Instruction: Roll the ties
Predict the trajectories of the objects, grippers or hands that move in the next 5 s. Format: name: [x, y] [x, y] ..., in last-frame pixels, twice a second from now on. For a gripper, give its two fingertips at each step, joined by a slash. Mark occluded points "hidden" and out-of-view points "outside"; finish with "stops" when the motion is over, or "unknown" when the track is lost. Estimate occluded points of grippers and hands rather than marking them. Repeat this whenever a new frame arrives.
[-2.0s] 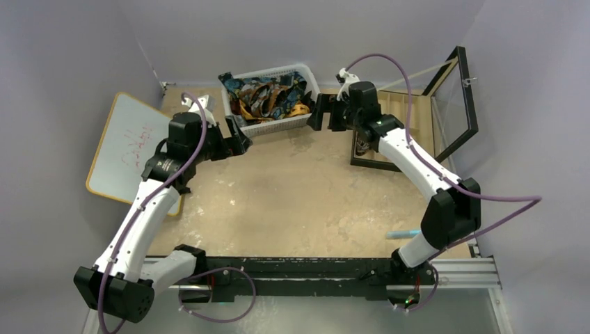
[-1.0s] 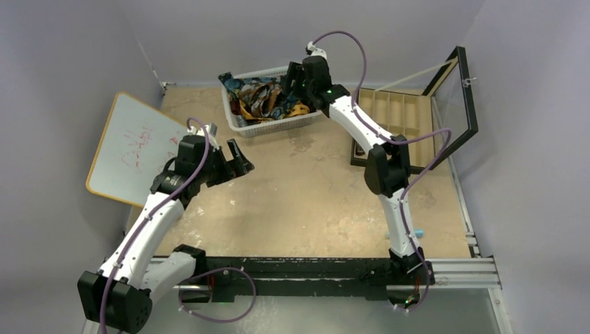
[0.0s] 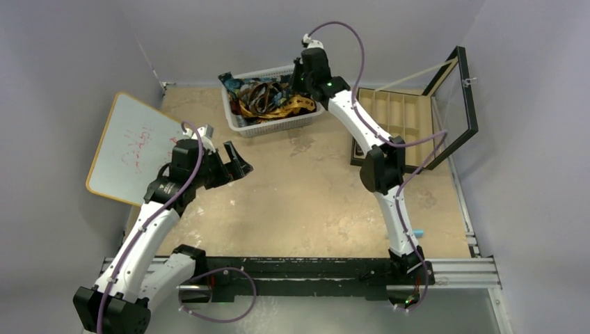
blue floral tie: [263, 90] [263, 90] [263, 90] [285, 82] [291, 137] [278, 189] [277, 191] [279, 191] [284, 184] [294, 158] [308, 165]
yellow patterned tie: [282, 107] [289, 109] [291, 112] [293, 111] [284, 100] stops
brown patterned tie: [261, 98] [261, 99] [261, 99] [257, 99] [251, 107] stops
robot's left gripper: [228, 176]/[252, 167] [229, 177]/[253, 168] [231, 178]/[255, 170] [226, 175]/[250, 167] [223, 174]/[247, 165] [231, 176]/[254, 167] [244, 208]/[264, 198] [256, 229]/[274, 221] [262, 219]/[275, 215] [256, 203]/[274, 197] [251, 204]/[272, 197]
robot's right gripper: [291, 82]/[291, 82] [288, 70]/[291, 70] [287, 97]/[287, 97] [299, 53]/[299, 53] [292, 140]/[292, 140] [276, 200]/[291, 187] [277, 159]/[299, 155] [281, 149]/[292, 147] [293, 117]/[293, 117] [293, 118]/[293, 118] [334, 119]/[334, 119]

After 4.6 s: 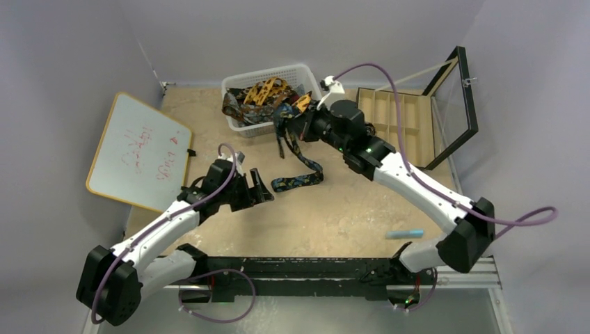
blue floral tie: [295, 155] [309, 167] [324, 178] [333, 185] [320, 155] [317, 187] [316, 191] [315, 191] [315, 191] [315, 191] [328, 184]
robot's left gripper: [254, 203]/[273, 197] [253, 203]/[274, 196] [263, 196]/[283, 188] [274, 184]/[282, 180] [269, 165]/[270, 165] [254, 183]/[255, 182] [246, 187]/[247, 187] [245, 190]/[246, 189] [245, 189]/[246, 189] [244, 189]/[246, 189] [241, 184]/[242, 184]
robot's right gripper: [289, 122]/[289, 122] [343, 129]/[343, 129] [348, 171]/[348, 171] [348, 171]/[348, 171] [352, 132]/[352, 132] [357, 177]/[373, 190] [326, 167]/[348, 167] [324, 178]/[343, 174] [330, 178]/[336, 177] [338, 174]/[338, 174] [380, 151]/[380, 151]

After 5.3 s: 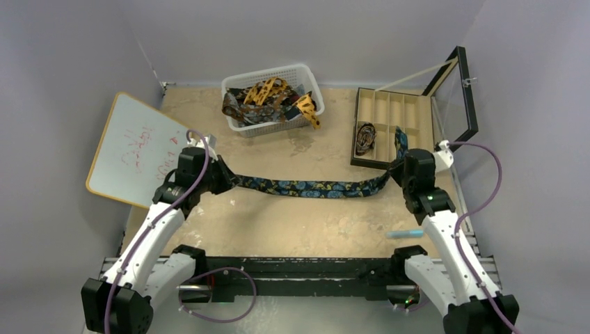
robot's left gripper: [240, 180]/[241, 180] [235, 182]/[236, 182] [230, 183]/[232, 182] [231, 183]/[232, 183] [229, 188]/[234, 185] [214, 196]/[233, 183] stops
robot's right gripper: [393, 162]/[398, 168] [403, 145]/[416, 166] [366, 174]/[373, 179] [411, 175]/[415, 183] [391, 152]/[399, 161] [378, 174]/[388, 184] [398, 178]/[404, 186] [396, 184]/[399, 189] [397, 185]/[397, 185] [409, 185]/[409, 185] [416, 186]/[416, 186]

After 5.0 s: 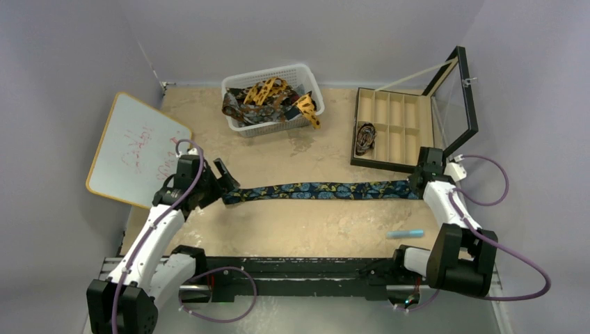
blue floral tie: [335, 191] [335, 191] [335, 191] [335, 191] [335, 191] [335, 191] [335, 191] [335, 191] [343, 191] [358, 192] [363, 192]
robot's left gripper: [218, 197]/[238, 184] [218, 201]/[238, 189] [218, 204]/[237, 191] [219, 204]/[236, 191] [220, 206]/[235, 194] [218, 202]/[229, 193] [216, 203]/[229, 192] [219, 198]/[228, 191] [232, 197]/[233, 196] [238, 201]/[247, 194] [244, 202]/[251, 197]
robot's right gripper: [416, 186]/[416, 186] [412, 184]/[412, 184] [412, 183]/[413, 184] [400, 159]/[411, 173] [318, 161]/[333, 164] [287, 175]/[299, 173] [255, 185]/[261, 182] [253, 192]/[257, 190] [266, 194]/[268, 194] [290, 194]/[291, 194] [274, 187]/[278, 186]

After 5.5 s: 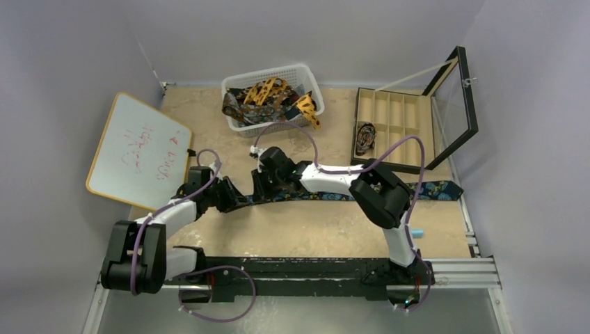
robot's left gripper: [245, 204]/[248, 201] [244, 204]/[248, 201] [239, 197]/[248, 191] [241, 199]/[250, 194] [246, 199]/[251, 195] [249, 198]/[250, 197] [245, 188]/[246, 187] [244, 192]/[246, 191] [254, 185]/[255, 184] [266, 184]/[267, 184] [278, 188]/[280, 188]
robot's right gripper: [254, 199]/[257, 198] [257, 200]/[259, 199] [255, 188]/[258, 187] [261, 193]/[263, 193] [261, 194]/[262, 193] [260, 194]/[263, 193] [268, 181]/[268, 181] [270, 191]/[270, 191] [269, 191]/[269, 191] [276, 185]/[276, 185] [300, 170]/[301, 170]

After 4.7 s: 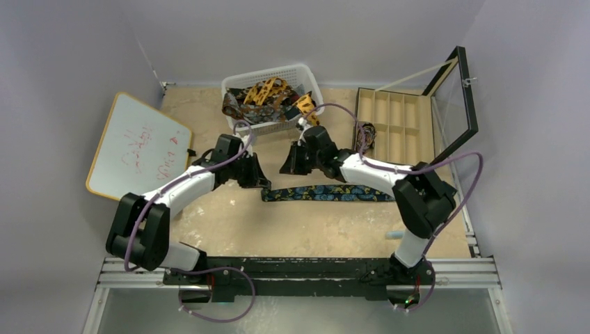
robot's left gripper: [269, 185]/[270, 185] [283, 191]/[285, 191] [277, 185]/[295, 182] [250, 186]/[269, 178] [253, 196]/[270, 188] [257, 198]/[273, 191] [259, 198]/[274, 191] [261, 199]/[274, 192] [255, 193]/[270, 186] [254, 199]/[269, 192] [262, 196]/[274, 191]
robot's right gripper: [281, 171]/[282, 171] [302, 172]/[303, 172] [298, 177]/[303, 177] [283, 187]/[292, 189] [284, 192]/[285, 192] [288, 194]/[288, 194] [291, 194]/[291, 194] [290, 189]/[294, 189] [276, 184]/[278, 184] [278, 194]/[279, 194] [278, 193]/[280, 193]

